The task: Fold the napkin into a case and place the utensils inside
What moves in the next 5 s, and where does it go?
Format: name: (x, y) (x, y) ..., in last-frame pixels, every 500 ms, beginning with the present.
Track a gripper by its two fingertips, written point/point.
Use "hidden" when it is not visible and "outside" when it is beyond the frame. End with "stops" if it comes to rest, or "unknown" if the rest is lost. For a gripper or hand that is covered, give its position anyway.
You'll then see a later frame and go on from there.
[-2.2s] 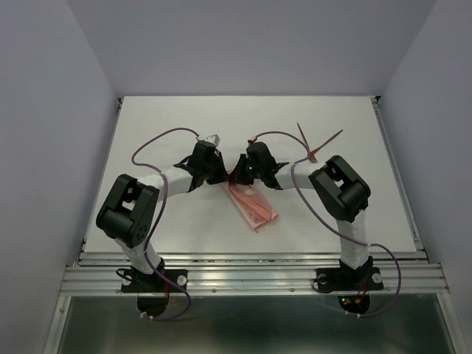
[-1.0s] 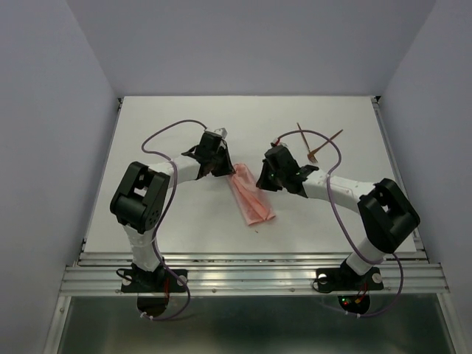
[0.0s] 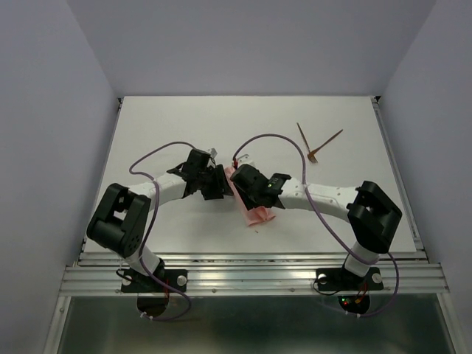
robot's left gripper: (224, 196)/(233, 193) (231, 196)/(237, 194) (234, 201)/(238, 199) (238, 204)/(238, 204) (239, 204)/(239, 204) (239, 204)/(239, 204) (239, 204)/(239, 204) (235, 205)/(235, 205) (231, 204)/(236, 202) (225, 204)/(238, 196) (226, 201)/(239, 193)
robot's right gripper: (250, 199)/(259, 194) (251, 205)/(258, 200) (256, 201)/(256, 201) (254, 201)/(254, 201) (248, 198)/(248, 198) (242, 200)/(242, 200) (241, 201)/(242, 200) (239, 197)/(248, 194) (256, 198)/(256, 198) (244, 208)/(244, 208) (242, 205)/(243, 205)

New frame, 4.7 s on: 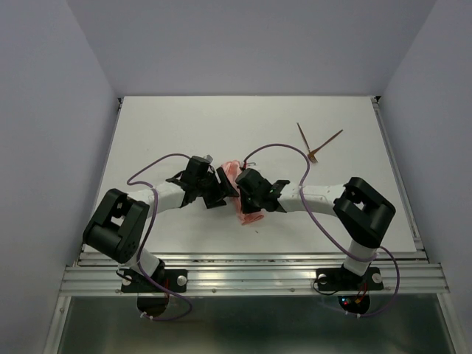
robot's left gripper: (226, 202)/(238, 194) (228, 199)/(239, 192) (230, 198)/(241, 191) (228, 201)/(239, 194) (229, 205)/(240, 199) (230, 205)/(240, 200) (226, 206)/(235, 201) (226, 210)/(226, 210) (229, 212)/(229, 212) stops
robot's right gripper: (242, 207)/(242, 207) (247, 204)/(247, 204) (248, 212)/(248, 212) (251, 208)/(251, 207) (263, 208)/(264, 208) (258, 214)/(258, 214) (245, 203)/(250, 202) (235, 213)/(245, 209) (241, 217)/(244, 216) (243, 216)/(243, 216) (240, 213)/(240, 213)

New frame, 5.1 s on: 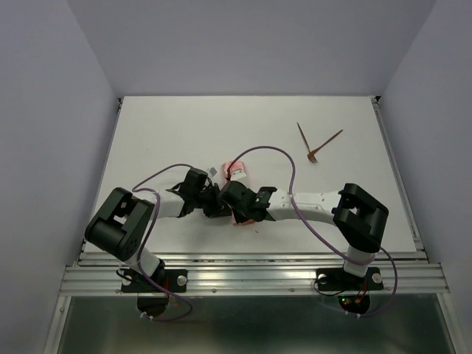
robot's left gripper: (233, 213)/(233, 213) (233, 213)/(233, 213) (228, 213)/(229, 213) (212, 205)/(227, 199) (222, 193)/(237, 186) (228, 186)/(235, 183) (231, 184)/(231, 184) (230, 185)/(235, 183) (231, 184)/(231, 184) stops
robot's right gripper: (240, 213)/(240, 213) (239, 212)/(239, 212) (234, 212)/(240, 210) (237, 192)/(254, 189) (256, 184)/(272, 184) (255, 186)/(269, 186) (254, 188)/(267, 188) (254, 183)/(255, 182) (245, 173)/(245, 173) (239, 171)/(239, 171) (237, 170)/(237, 170)

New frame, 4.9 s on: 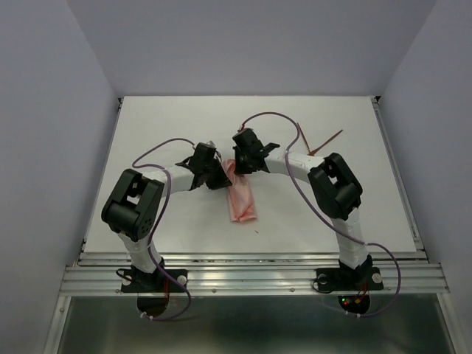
robot's left gripper: (231, 184)/(231, 184) (231, 184)/(231, 184) (231, 185)/(231, 185) (232, 184)/(232, 184) (231, 184)/(233, 184) (224, 185)/(236, 179) (185, 177)/(197, 169) (179, 182)/(190, 174) (181, 182)/(190, 176) (211, 199)/(211, 199) (227, 214)/(227, 214)
robot's right gripper: (236, 171)/(236, 171) (235, 163)/(235, 163) (235, 171)/(235, 171) (232, 171)/(232, 171) (243, 173)/(245, 173) (261, 191)/(268, 191) (223, 187)/(237, 185) (223, 195)/(236, 191) (227, 197)/(240, 193) (240, 203)/(247, 201) (245, 206)/(245, 206)

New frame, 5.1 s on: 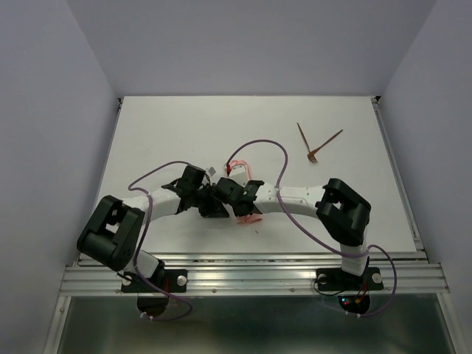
pink cloth napkin: (245, 192) (244, 192) (239, 192) (234, 192) (235, 191) (236, 191) (237, 191) (236, 191) (236, 190) (214, 188) (205, 188)
robot's left gripper: (228, 215)/(228, 215) (234, 218)/(234, 218) (236, 218)/(236, 218) (236, 217)/(236, 217) (230, 218)/(230, 218) (206, 205)/(206, 205) (203, 204)/(203, 204) (203, 205)/(203, 205) (203, 206)/(203, 206) (194, 197)/(194, 197) (179, 180)/(179, 180)
robot's right gripper: (245, 206)/(245, 206) (244, 205)/(244, 205) (239, 202)/(239, 202) (235, 202)/(235, 202) (231, 201)/(237, 199) (226, 202)/(239, 198) (222, 199)/(233, 194) (227, 201)/(233, 198) (231, 198)/(231, 198) (217, 190)/(217, 190) (206, 190)/(206, 190)

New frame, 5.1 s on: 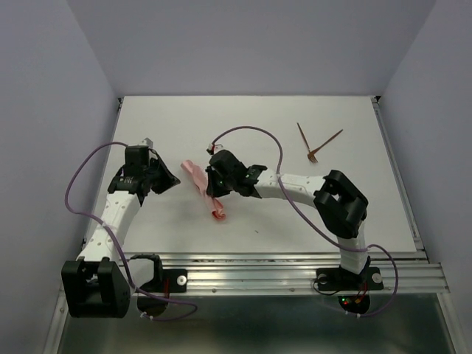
pink cloth napkin: (204, 188) (219, 184) (228, 182) (231, 181) (231, 181) (234, 180) (236, 180) (237, 181) (238, 183) stops
robot's left gripper: (179, 181)/(179, 181) (179, 181)/(179, 181) (182, 182)/(182, 182) (200, 177)/(200, 177) (213, 167)/(213, 167) (216, 167)/(216, 167) (223, 152)/(223, 152) (225, 157)/(225, 157) (216, 169)/(216, 169) (212, 157)/(212, 157) (214, 160)/(214, 160)
robot's right gripper: (208, 191)/(208, 191) (224, 186)/(224, 186) (236, 185)/(236, 185) (246, 179)/(251, 179) (241, 199)/(241, 199) (252, 198)/(252, 198) (251, 191)/(252, 191) (254, 194)/(255, 193) (259, 193)/(262, 192) (286, 147)/(300, 150) (319, 144)/(331, 151)

